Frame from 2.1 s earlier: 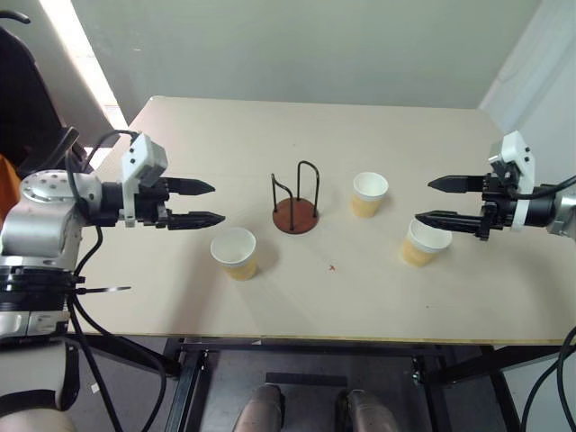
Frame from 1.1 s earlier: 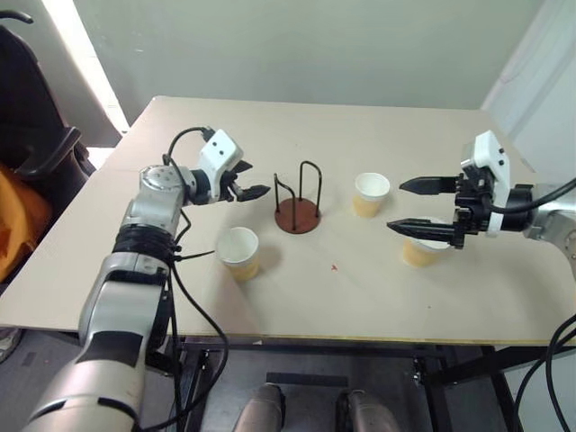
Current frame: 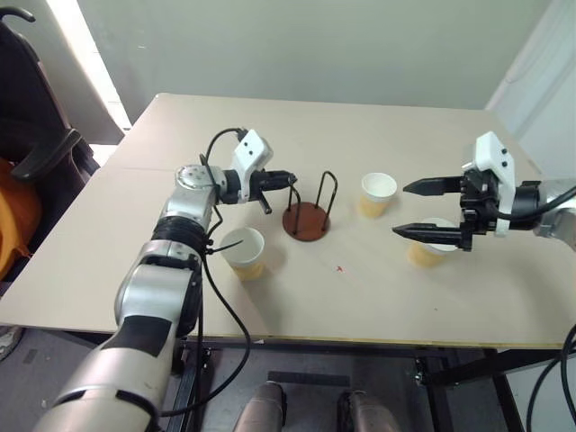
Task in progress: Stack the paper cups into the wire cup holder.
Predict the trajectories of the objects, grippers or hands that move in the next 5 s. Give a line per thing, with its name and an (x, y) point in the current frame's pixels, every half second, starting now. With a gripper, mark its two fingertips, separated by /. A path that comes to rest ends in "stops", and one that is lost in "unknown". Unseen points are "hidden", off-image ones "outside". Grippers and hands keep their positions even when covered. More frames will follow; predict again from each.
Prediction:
wire cup holder with wooden base: (309, 210) (343, 245) (353, 266) (352, 268) (351, 269) stops
yellow and white paper cup: (427, 241) (427, 241) (427, 241) (427, 241) (427, 240) (414, 231) (362, 211) (350, 244) (351, 260) stops
yellow and white paper cup: (243, 254) (243, 254) (243, 254) (242, 254) (240, 257) (236, 258) stops
left gripper: (295, 176)/(296, 180) (330, 209)/(331, 212) (339, 225)/(343, 236) (324, 217)/(337, 256) (291, 212)/(295, 259) (292, 229)/(298, 277) (284, 227)/(291, 274) (283, 227)/(291, 274) (278, 206)/(293, 246) (273, 180)/(297, 213) (277, 191)/(299, 226)
right gripper: (402, 189)/(392, 229) (403, 230)/(400, 273) (411, 238)/(409, 280) (424, 229)/(418, 268) (420, 236)/(415, 265) (415, 235)/(410, 243) (374, 215)/(372, 230) (372, 231)/(383, 253) (367, 207)/(381, 243) (365, 177)/(365, 210) (370, 186)/(368, 206)

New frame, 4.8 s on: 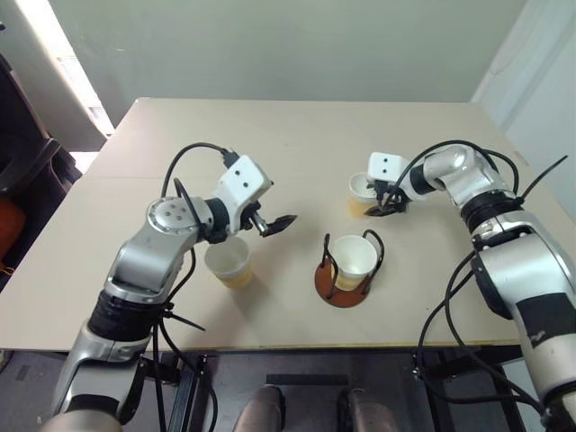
yellow and white paper cup: (364, 195) (376, 180) (369, 194) (361, 215) (356, 231) (351, 241) (348, 252) (347, 256) (347, 256) (352, 255) (357, 257)
yellow and white paper cup: (232, 259) (232, 259) (225, 261) (223, 262) (223, 262) (223, 262) (223, 262) (223, 262) (224, 261) (272, 197) (344, 204)
left gripper: (274, 184)/(298, 216) (281, 202)/(299, 241) (276, 224)/(286, 268) (274, 225)/(285, 269) (276, 225)/(288, 268) (273, 230)/(284, 273) (243, 234)/(250, 278) (230, 249)/(231, 289) (231, 268)/(232, 281) (272, 212)/(278, 219) (338, 219)/(341, 228)
right gripper: (366, 186)/(364, 213) (376, 186)/(374, 194) (384, 202)/(380, 213) (377, 221)/(373, 235) (368, 233)/(373, 251) (350, 222)/(379, 258) (343, 193)/(355, 236) (323, 194)/(318, 235) (325, 203)/(313, 242) (400, 206)/(390, 247) (430, 211)/(416, 256)

